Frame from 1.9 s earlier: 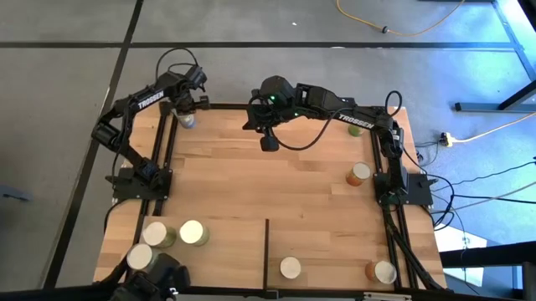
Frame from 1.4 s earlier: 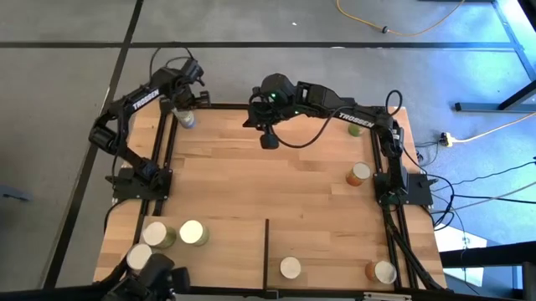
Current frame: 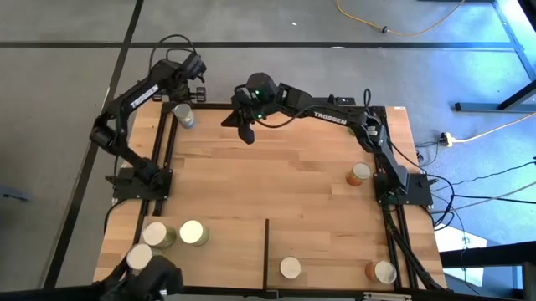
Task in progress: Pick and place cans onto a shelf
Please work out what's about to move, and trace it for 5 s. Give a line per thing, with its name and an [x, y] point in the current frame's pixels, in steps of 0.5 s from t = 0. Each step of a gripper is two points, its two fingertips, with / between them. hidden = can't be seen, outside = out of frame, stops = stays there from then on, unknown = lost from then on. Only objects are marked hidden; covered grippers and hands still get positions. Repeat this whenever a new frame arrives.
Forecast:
robot's left gripper: [180, 101]/[180, 101] [188, 106]/[188, 106] [189, 110]/[189, 110] [189, 110]/[189, 110] [191, 112]/[191, 112] [191, 102]/[191, 102] [186, 127]/[186, 127] [189, 158]/[189, 158] [186, 178]/[186, 178] [189, 171]/[189, 171] [187, 137]/[187, 137]
robot's right gripper: [222, 125]/[222, 124] [223, 128]/[223, 127] [224, 129]/[224, 129] [225, 134]/[224, 133] [225, 134]/[224, 133] [234, 134]/[234, 134] [250, 137]/[250, 137] [271, 163]/[271, 163] [258, 179]/[258, 179] [248, 163]/[248, 162] [230, 123]/[230, 122]

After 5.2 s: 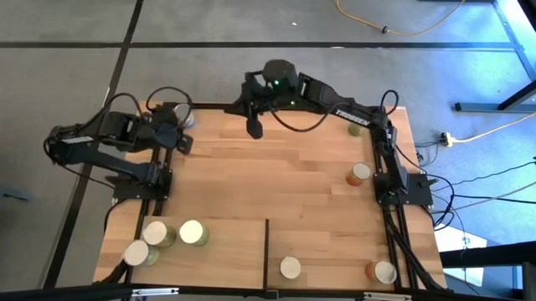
robot's left gripper: [185, 128]/[185, 128] [174, 114]/[174, 114] [171, 103]/[171, 103] [193, 92]/[193, 92] [187, 105]/[187, 105] [189, 106]/[189, 106] [185, 112]/[185, 112] [187, 114]/[188, 114] stops
robot's right gripper: [224, 111]/[224, 111] [206, 105]/[206, 104] [205, 108]/[205, 107] [206, 109]/[206, 109] [208, 105]/[208, 104] [209, 109]/[209, 109] stops

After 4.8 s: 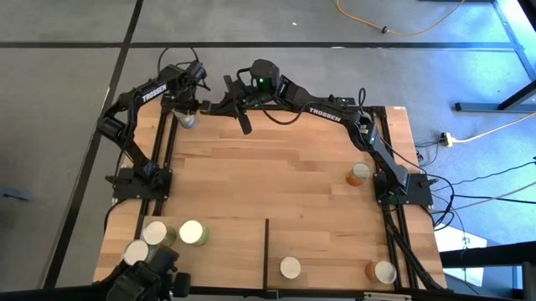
robot's left gripper: [188, 114]/[191, 114] [188, 113]/[191, 114] [188, 113]/[191, 113] [188, 113]/[191, 113] [188, 115]/[191, 115] [188, 112]/[191, 112] [188, 120]/[190, 120] [188, 142]/[189, 142] [197, 154]/[197, 154] [206, 140]/[206, 140] [212, 130]/[212, 130]

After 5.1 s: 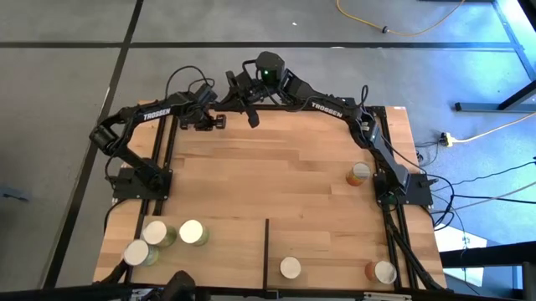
white and blue can: hidden [184, 115] [184, 115] [184, 115] [184, 115] [184, 115] [184, 115] [184, 117] [188, 117] [195, 117] [204, 118]
green can: [159, 235] [162, 227] [163, 223] stops
pale green can: [141, 253] [143, 246] [145, 241] stops
robot's left gripper: [212, 130]/[212, 130] [211, 125]/[211, 125] [211, 120]/[211, 120] [188, 113]/[188, 113] [188, 114]/[191, 114] [188, 110]/[191, 110] [190, 114]/[192, 114] [191, 116]/[191, 116] [191, 111]/[191, 111] [195, 114]/[195, 114] [199, 120]/[199, 120]
robot's right gripper: [215, 109]/[215, 109] [215, 108]/[215, 108] [215, 108]/[215, 108] [215, 108]/[215, 108] [216, 110]/[216, 109] [216, 110]/[216, 109] [218, 105]/[217, 105] [218, 103]/[218, 103] [220, 101]/[219, 100] [224, 99]/[224, 99] [228, 92]/[228, 92]

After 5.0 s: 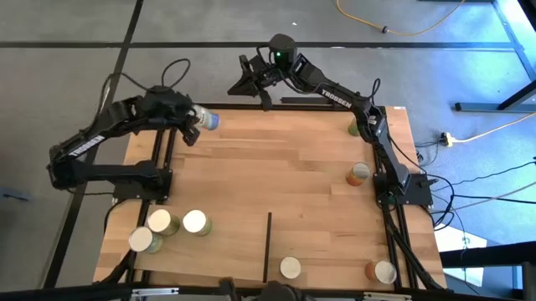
white and blue can: [204, 118] [223, 132] [244, 154] [251, 158] [253, 160] stops
robot's left gripper: [199, 120]/[199, 120] [220, 136]/[220, 136] [242, 153]/[242, 153] [251, 159]/[251, 159] [256, 164]/[256, 164] [256, 165]/[256, 166] [256, 148]/[256, 150] [226, 116]/[227, 118] [189, 113]/[190, 115] [172, 113]/[172, 116] [166, 113]/[166, 115]
robot's right gripper: [228, 92]/[228, 92] [240, 81]/[240, 81] [263, 55]/[263, 54] [270, 53]/[270, 53] [270, 53]/[270, 53] [270, 53]/[270, 53] [273, 59]/[273, 59] [287, 89]/[287, 89] [261, 116]/[261, 111] [251, 134]/[252, 130] [256, 151]/[256, 147]

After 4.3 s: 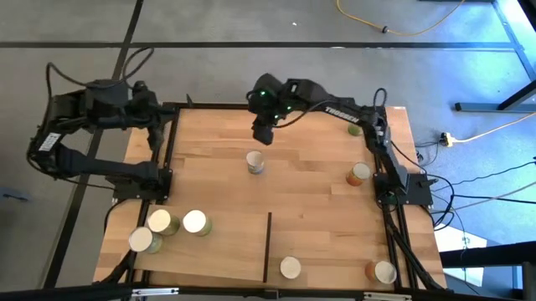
white and blue can: [255, 162] [255, 162] [255, 162] [255, 162] [253, 162] [252, 162] [253, 157] [252, 175] [257, 200] [256, 221] [254, 222]
robot's left gripper: [178, 113]/[179, 115] [166, 113]/[167, 115] stops
robot's right gripper: [252, 129]/[254, 125] [255, 145]/[256, 141] [256, 152]/[257, 149] [259, 154]/[260, 150] [256, 152]/[256, 152] [254, 151]/[254, 151] [254, 148]/[254, 148] [255, 163]/[255, 163] [260, 195]/[260, 195] [257, 208]/[257, 208] [252, 209]/[252, 209]

